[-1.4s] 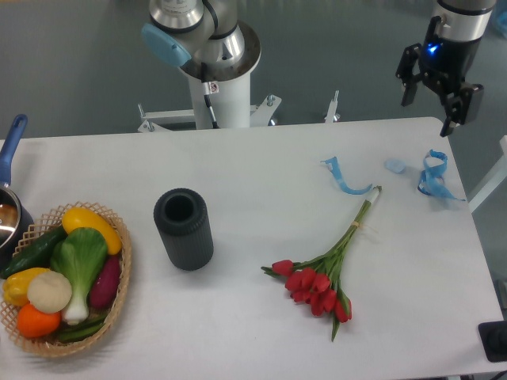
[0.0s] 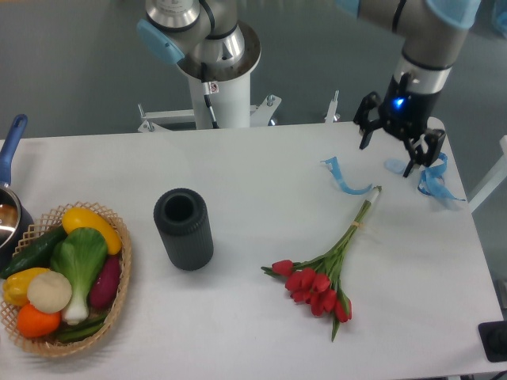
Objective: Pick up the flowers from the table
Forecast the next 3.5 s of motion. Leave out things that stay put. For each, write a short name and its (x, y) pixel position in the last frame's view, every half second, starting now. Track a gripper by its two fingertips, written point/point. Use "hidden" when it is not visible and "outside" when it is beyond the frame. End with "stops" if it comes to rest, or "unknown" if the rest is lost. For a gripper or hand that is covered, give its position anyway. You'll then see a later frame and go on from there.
gripper: (404, 173)/(363, 147) (386, 215)/(347, 190) (365, 243)/(330, 216) (364, 253)/(329, 228) (360, 259)/(325, 234) (349, 257)/(330, 243) (346, 254)/(342, 252) (348, 249)/(344, 247)

